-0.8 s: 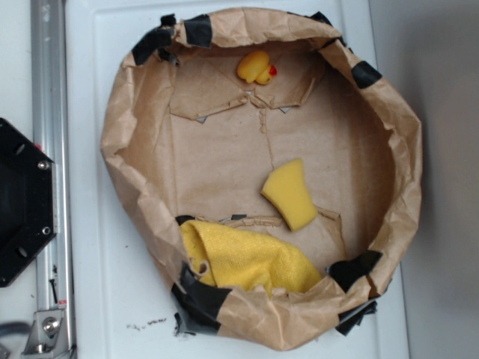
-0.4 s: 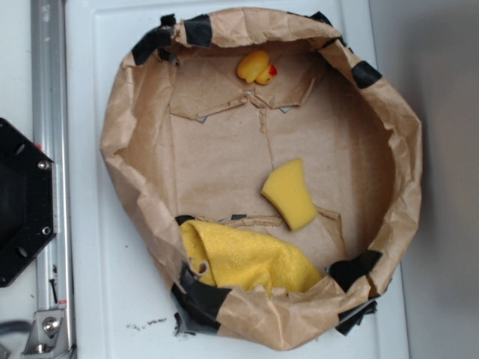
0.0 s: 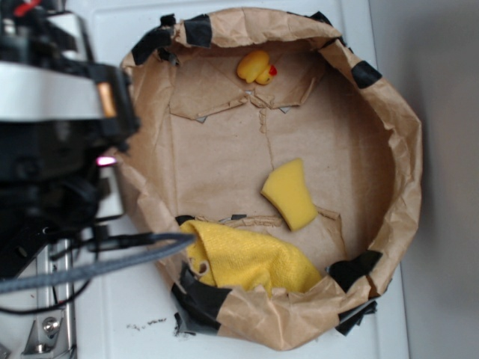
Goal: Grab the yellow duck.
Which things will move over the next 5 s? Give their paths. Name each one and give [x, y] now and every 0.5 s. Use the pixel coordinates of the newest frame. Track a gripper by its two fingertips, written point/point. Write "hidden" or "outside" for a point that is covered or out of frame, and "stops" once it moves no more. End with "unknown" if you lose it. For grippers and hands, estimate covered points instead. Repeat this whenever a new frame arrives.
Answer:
robot's right gripper: [88, 78]/[104, 184] [224, 109]/[266, 178] [227, 107]/[270, 175] [237, 111]/[295, 143] [229, 93]/[289, 122] [213, 72]/[271, 105] [234, 58]/[275, 92] [251, 67]/[270, 86] [258, 70]/[270, 82] [278, 86]/[289, 104] [270, 77]/[295, 110]

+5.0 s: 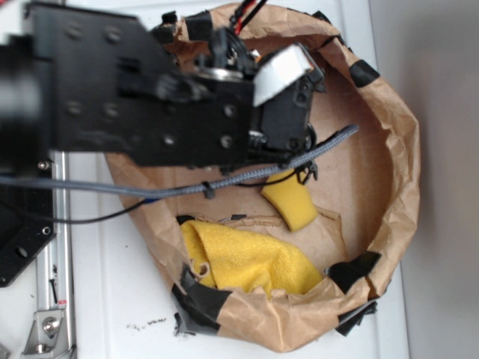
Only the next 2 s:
brown paper bag: [261, 176] [265, 174] [269, 171] stops
robot's right gripper: [270, 77]/[295, 110] [243, 42]/[288, 93] [246, 30]/[288, 81] [272, 41]/[307, 91] [278, 55]/[300, 90]

